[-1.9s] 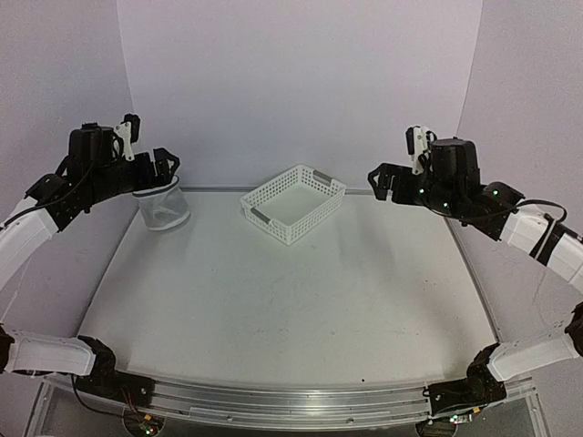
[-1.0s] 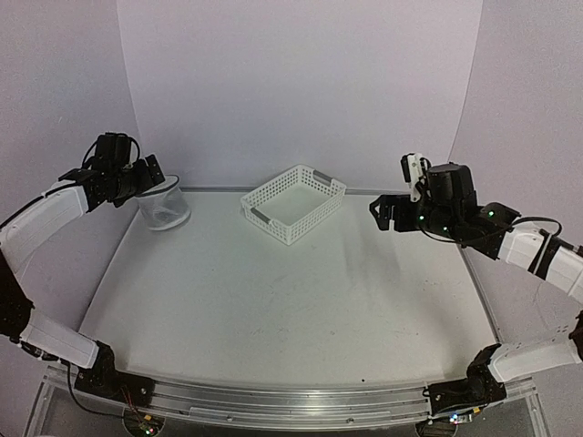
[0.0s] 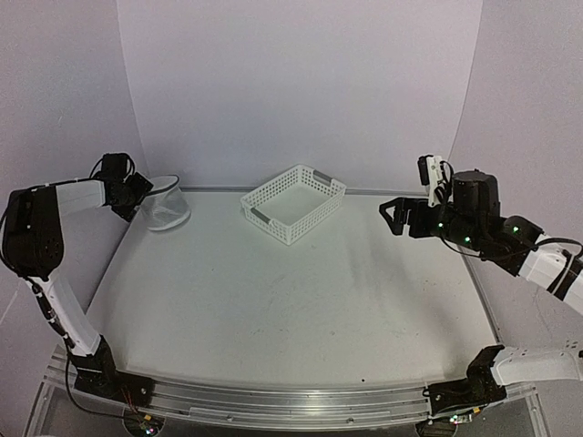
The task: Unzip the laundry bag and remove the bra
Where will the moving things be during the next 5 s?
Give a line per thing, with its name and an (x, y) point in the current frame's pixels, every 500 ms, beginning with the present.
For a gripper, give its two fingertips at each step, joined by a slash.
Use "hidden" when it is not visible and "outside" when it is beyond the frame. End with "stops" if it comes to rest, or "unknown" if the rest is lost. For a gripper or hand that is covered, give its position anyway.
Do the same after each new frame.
white mesh laundry bag: (162, 203) (162, 203) (164, 203) (166, 207) (181, 220) (215, 247) (253, 276) (284, 305) (291, 318) (296, 328) (300, 322)
robot's left gripper: (134, 210)/(148, 188) (139, 202)/(148, 183) (143, 200)/(147, 192) (147, 200)/(148, 199) (162, 210)/(162, 209) (202, 227)/(202, 226) (241, 254)/(241, 253) (272, 282)/(273, 282) (282, 295)/(283, 295) (285, 303)/(285, 304) (284, 291)/(290, 295)
robot's right gripper: (381, 208)/(413, 208) (382, 212)/(413, 212) (381, 214)/(412, 213) (380, 216)/(411, 216) (373, 223)/(401, 222) (340, 250)/(368, 243) (327, 259)/(356, 251) (320, 277)/(343, 262) (310, 298)/(324, 284) (304, 305)/(308, 300) (310, 299)/(311, 298)

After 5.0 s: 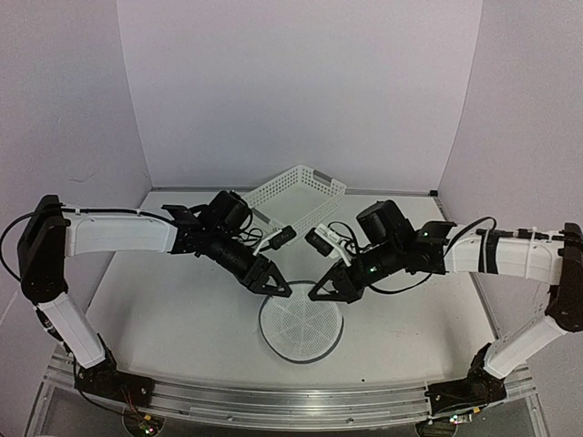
white mesh laundry bag: (301, 321) (305, 282) (312, 226) (295, 218) (279, 211) (285, 217) (296, 246) (298, 264) (297, 274) (294, 273) (307, 258)
robot's left gripper: (283, 289)/(290, 294) (252, 231)/(274, 236) (244, 238)/(260, 228) (247, 227)/(251, 209) (252, 223)/(251, 212) (258, 223)/(258, 223) (271, 241)/(271, 241) (280, 253)/(280, 253) (275, 266)/(275, 266) (272, 266)/(274, 265) (249, 234)/(265, 233)
robot's right gripper: (311, 297)/(311, 296) (322, 260)/(323, 259) (335, 211)/(337, 212) (311, 199)/(312, 200) (302, 194)/(304, 195) (309, 204)/(311, 205) (346, 209)/(369, 210) (344, 229)/(369, 225) (315, 257)/(333, 255) (316, 262)/(317, 262) (325, 244)/(325, 244)

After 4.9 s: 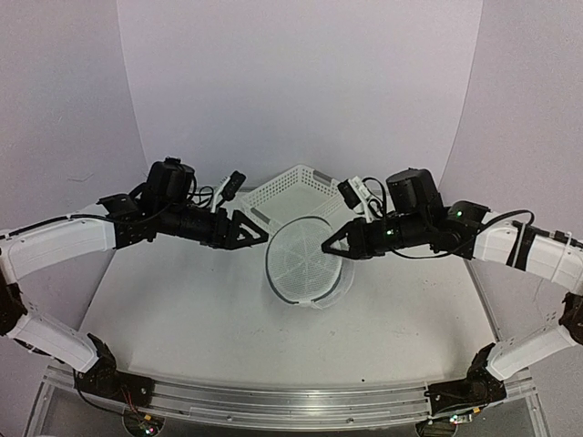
white mesh laundry bag: (309, 262) (299, 229) (291, 234) (286, 241) (272, 242) (264, 246) (260, 250) (260, 250) (260, 250) (263, 255) (272, 261)
robot's left gripper: (253, 238)/(267, 238) (248, 249)/(263, 239) (254, 246)/(265, 235) (262, 244)/(262, 243) (255, 238)/(256, 237) (247, 239)/(247, 238) (245, 244)/(246, 243) (245, 243)/(246, 242) (245, 243)/(246, 242) (247, 244)/(247, 243) (256, 253)/(257, 252)
robot's right gripper: (323, 248)/(324, 248) (318, 217)/(319, 218) (304, 222)/(305, 222) (305, 230)/(306, 230) (306, 239)/(316, 241) (288, 271)/(301, 267) (277, 271)/(291, 266) (275, 272)/(285, 267) (278, 270)/(279, 270) (288, 270)/(289, 270) (320, 267)/(321, 266)

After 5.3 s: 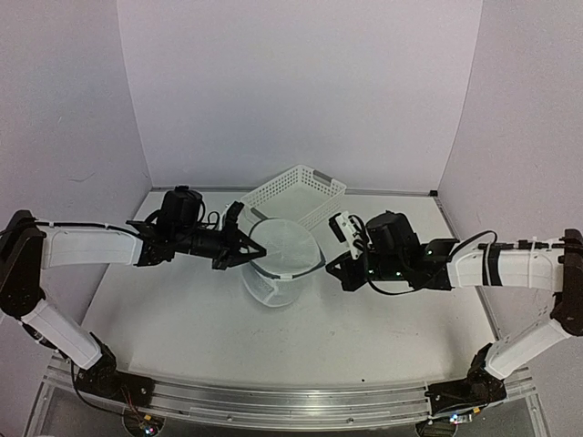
white mesh laundry bag: (281, 261) (293, 274) (284, 282) (274, 281) (275, 279) (278, 278) (281, 280) (282, 281) (283, 280) (283, 275) (290, 272)
robot's left gripper: (264, 253)/(264, 252) (273, 256)/(275, 255) (251, 248)/(270, 240) (233, 255)/(253, 245) (233, 277)/(250, 261) (249, 284)/(265, 265) (252, 283)/(266, 266) (257, 276)/(260, 272) (259, 274)/(259, 273) (263, 267)/(263, 266) (268, 261)/(269, 260)
robot's right gripper: (329, 267)/(330, 267) (330, 289)/(331, 289) (312, 303)/(313, 303) (279, 293)/(280, 293) (274, 285)/(274, 285) (267, 280)/(268, 280) (268, 294)/(268, 294) (269, 297)/(269, 296) (286, 302)/(287, 302) (322, 288)/(322, 287) (328, 290)/(328, 289)

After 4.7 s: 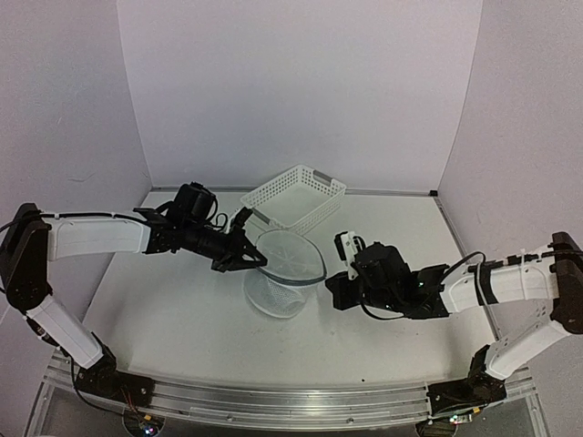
white mesh laundry bag: (283, 272) (294, 271) (292, 271) (288, 271) (285, 272) (286, 273) (287, 275) (287, 277) (291, 271) stops
robot's left gripper: (265, 263)/(265, 262) (270, 260)/(271, 260) (251, 238)/(268, 234) (232, 249)/(252, 240) (243, 273)/(258, 258) (252, 279)/(266, 263) (262, 274)/(262, 273) (267, 268)/(267, 268) (269, 261)/(270, 260) (274, 254)/(274, 254) (269, 245)/(274, 242)
robot's right gripper: (328, 282)/(329, 282) (322, 297)/(323, 297) (297, 303)/(297, 303) (269, 291)/(269, 291) (262, 289)/(263, 289) (262, 290)/(262, 290) (267, 296)/(268, 296) (295, 296)/(296, 296) (334, 275)/(334, 275) (337, 281)/(337, 281) (312, 302)/(313, 301)

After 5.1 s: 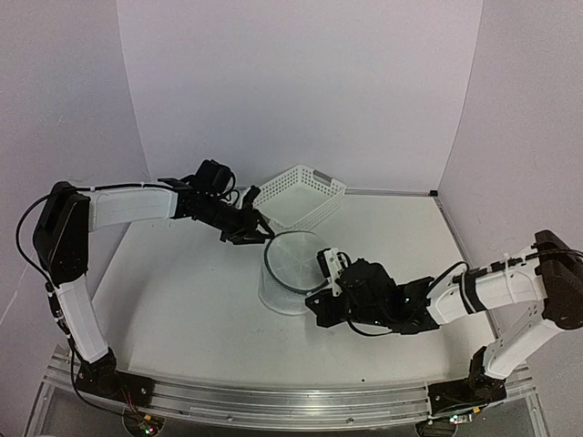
robot's left gripper: (265, 240)/(273, 236) (241, 234)/(259, 227) (249, 260)/(266, 252) (269, 278)/(280, 272) (277, 272)/(278, 271) (277, 267)/(278, 267) (277, 257)/(278, 257) (267, 242)/(280, 235) (247, 255)/(267, 245) (260, 265)/(279, 255) (272, 264)/(272, 264)
robot's right gripper: (308, 302)/(308, 301) (274, 290)/(274, 290) (268, 293)/(268, 293) (273, 299)/(273, 299) (292, 304)/(292, 304) (325, 291)/(326, 290) (329, 291)/(330, 291) (299, 299)/(300, 298) (286, 295)/(287, 295) (285, 297)/(285, 297) (288, 301)/(289, 301)

